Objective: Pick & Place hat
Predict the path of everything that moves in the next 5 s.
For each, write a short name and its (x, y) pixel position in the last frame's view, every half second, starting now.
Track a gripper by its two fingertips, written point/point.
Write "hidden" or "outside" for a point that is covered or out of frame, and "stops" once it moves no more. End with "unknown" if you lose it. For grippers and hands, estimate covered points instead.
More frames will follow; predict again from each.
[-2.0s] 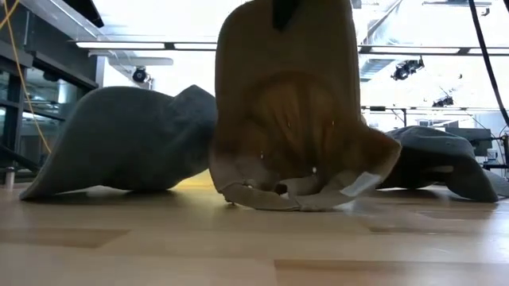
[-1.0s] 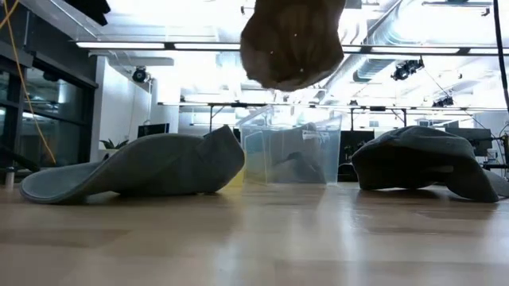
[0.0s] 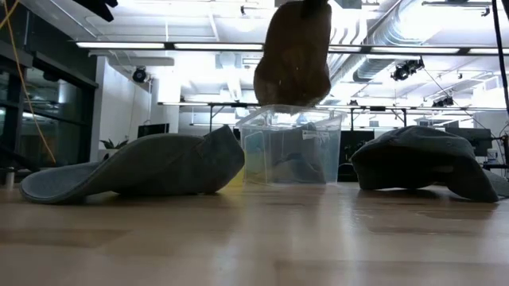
tan baseball cap: (293, 57) (289, 89) (287, 107) (288, 119) (288, 130) (290, 140) (291, 143) (290, 147) stops
robot's right gripper: (302, 20)/(302, 20) (295, 51)/(295, 51) (284, 58)/(284, 58) (288, 70)/(289, 70) (285, 94)/(285, 94) (283, 114)/(283, 114) (284, 125)/(284, 125) (285, 134)/(285, 134) (289, 134)/(289, 134) (287, 135)/(292, 134) (284, 125)/(292, 125)

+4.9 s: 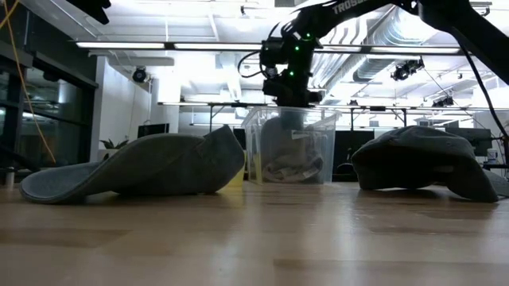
robot's left gripper: (105, 11)/outside (105, 11)/outside (105, 11)/outside (105, 11)/outside (105, 11)/outside (105, 11)/outside (110, 9)/outside (115, 5)/outside (101, 24)/(99, 17) (89, 37)/(81, 24) (90, 34)/(82, 17)
robot's right gripper: (285, 130)/(293, 130) (285, 113)/(293, 113) (275, 97)/(278, 98) (271, 101)/(271, 101) (286, 78)/(286, 78) (302, 59)/(302, 59) (361, 83)/(361, 83) (401, 87)/(401, 87) (376, 77)/(380, 81) (363, 78)/(365, 92) (421, 102)/(409, 107)

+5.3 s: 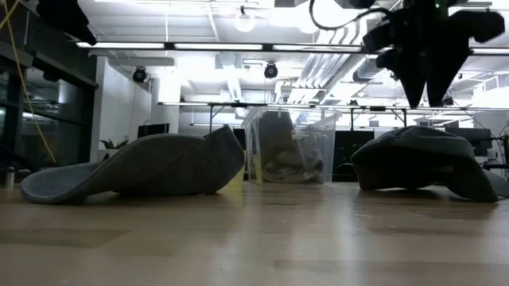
dark gray baseball cap: (426, 163) (429, 167) (431, 170) (433, 174) (425, 158) (412, 136) (378, 94) (345, 52) (330, 46) (315, 40) (301, 41)
robot's left gripper: (93, 31)/(86, 12) (91, 32)/(87, 12) (90, 33)/(88, 11) (89, 33)/(87, 11) (87, 33)/(86, 10) (91, 29)/(90, 2) (103, 22)/outside (144, 1)/outside (208, 8)/outside (254, 26)/outside (274, 32)/outside
robot's right gripper: (433, 109)/(414, 110) (441, 145)/(421, 143) (430, 162)/(412, 161) (431, 167)/(424, 167) (430, 165)/(430, 165) (403, 121)/(403, 121) (381, 68)/(381, 68) (346, 38)/(346, 38) (326, 31)/(326, 31) (315, 25)/(315, 25) (310, 35)/(310, 35)

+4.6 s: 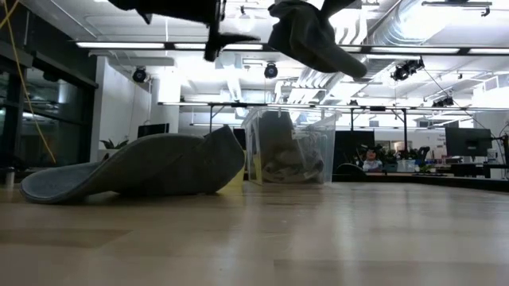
dark gray baseball cap: (312, 39) (299, 42) (286, 45) (273, 48) (272, 54) (274, 58) (275, 58) (260, 53) (244, 48) (228, 45) (210, 49)
robot's left gripper: (260, 25)/outside (277, 31)/outside (276, 35)/outside (276, 35)/outside (277, 28)/(281, 11) (279, 21)/(279, 21) (279, 20)/(279, 20) (279, 19)/(279, 18) (268, 11)/(268, 11) outside (224, 5)/(224, 5)
robot's right gripper: (315, 27)/(315, 27) (307, 39)/(307, 39) (287, 38)/(287, 38) (275, 34)/(275, 34) (272, 39)/(272, 39) (275, 41)/(275, 41) (277, 40)/(277, 40) (296, 35)/(296, 35) (321, 15)/(322, 19) (327, 8)/(328, 14) (326, 7)/(327, 13)

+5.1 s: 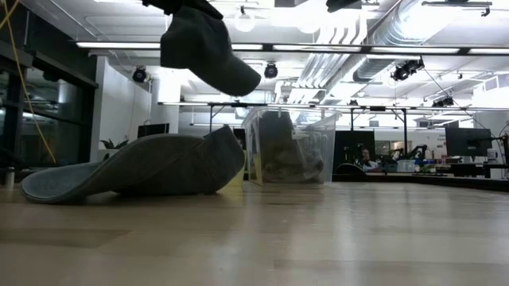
dark gray baseball cap: (206, 50) (195, 61) (183, 72) (176, 85) (188, 97) (191, 120) (191, 135) (192, 146) hidden hidden hidden
robot's left gripper: (222, 8)/(222, 8) (213, 0)/(213, 0) (196, 23)/(196, 23) (199, 56)/(199, 56) (204, 70)/(204, 70) (206, 110)/(206, 110) (201, 141)/(201, 141) (211, 142)/(211, 142) (212, 142)/(212, 142) (213, 141)/(212, 144) (212, 141)/(208, 148)
robot's right gripper: (326, 7)/(327, 13) (326, 7)/(327, 13) (325, 7)/(326, 13) (331, 12)/(331, 17) (336, 19)/(336, 23) (333, 23)/(336, 27) (333, 26)/(337, 30) (328, 22)/(333, 27) stops

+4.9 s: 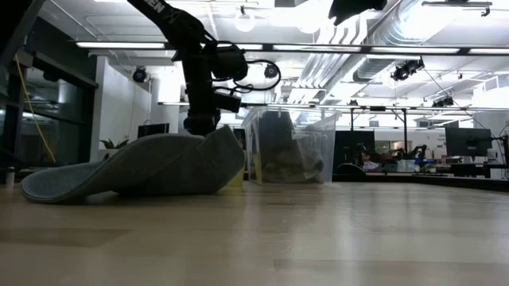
robot's left gripper: (212, 140)/(209, 147) (212, 134)/(209, 138) (208, 113)/(209, 100) (218, 75)/(221, 52) (202, 43)/(208, 12) (114, 66)/(128, 32) (82, 94)/(91, 61) (78, 103)/(86, 71) (80, 99)/(85, 66) stops
robot's right gripper: (327, 20)/(332, 26) (327, 21)/(332, 26) (327, 19)/(330, 24) (345, 23)/(343, 29) (352, 30)/(342, 41) (313, 22)/(304, 33) (276, 68)/(268, 73) (252, 108)/(249, 106) (244, 102)/(242, 102) (231, 126)/(231, 122) (219, 144)/(219, 142)

